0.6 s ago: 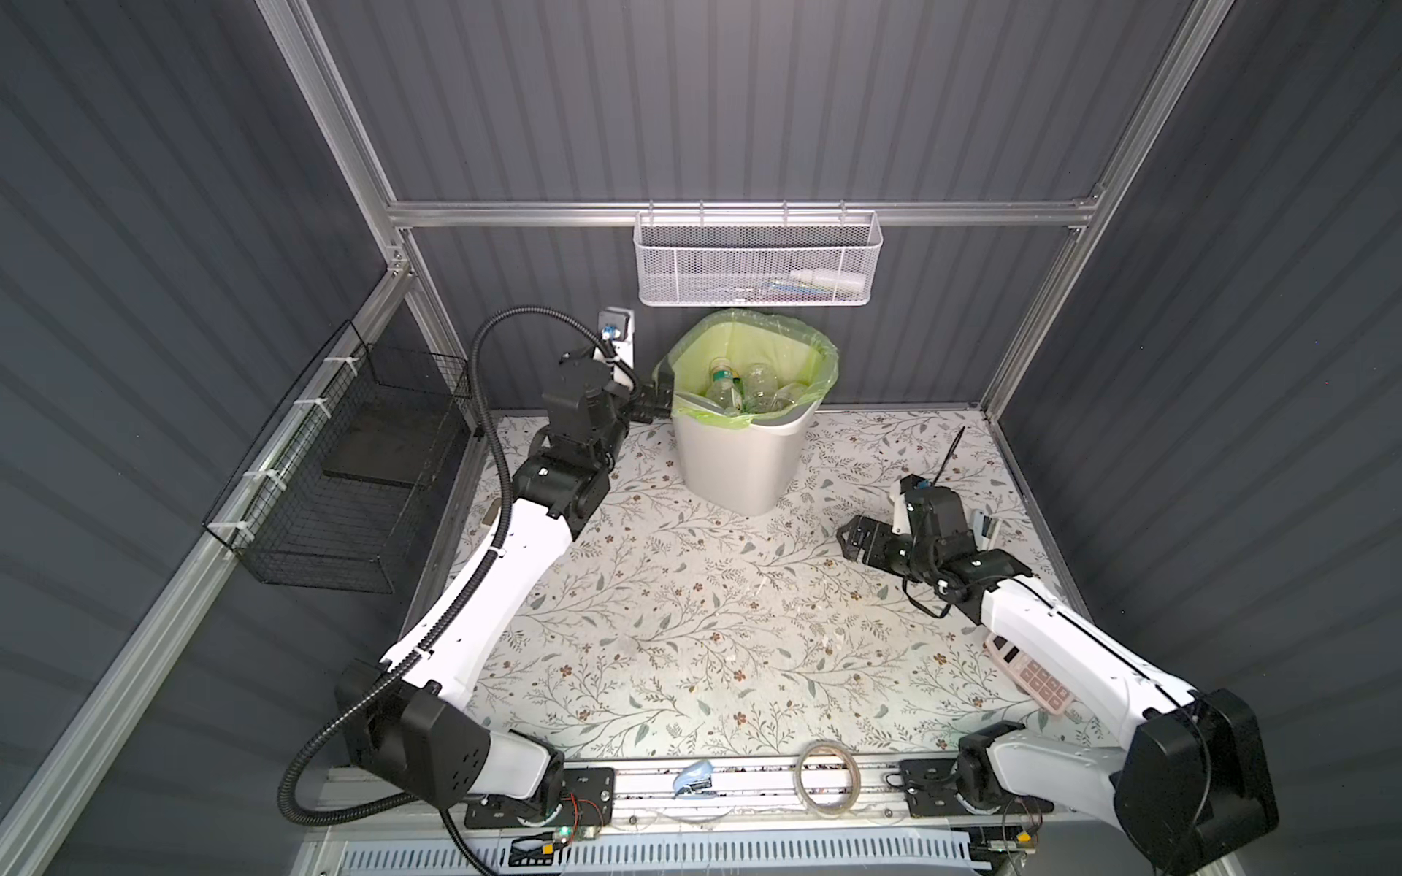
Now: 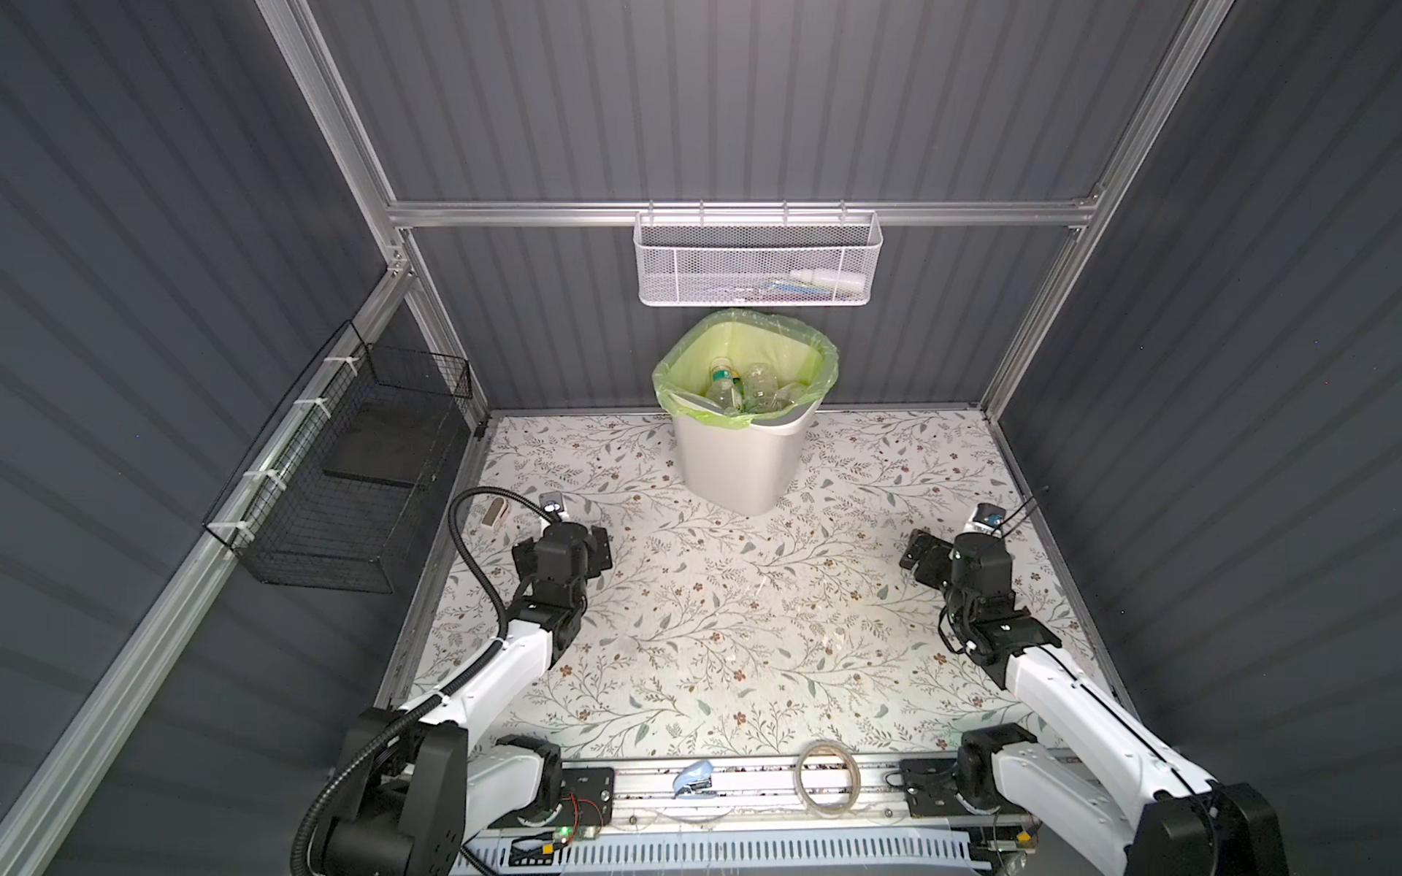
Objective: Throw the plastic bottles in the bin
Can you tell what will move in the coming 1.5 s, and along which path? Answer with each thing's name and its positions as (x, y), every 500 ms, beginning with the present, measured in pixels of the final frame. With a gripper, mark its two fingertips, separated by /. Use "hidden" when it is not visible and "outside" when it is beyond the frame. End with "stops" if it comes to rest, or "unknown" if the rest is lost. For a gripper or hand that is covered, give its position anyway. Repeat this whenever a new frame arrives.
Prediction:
robot's right gripper: (919, 530)/(972, 549) (950, 532)/(1004, 553) (937, 518)/(991, 531) (932, 511)/(986, 522)

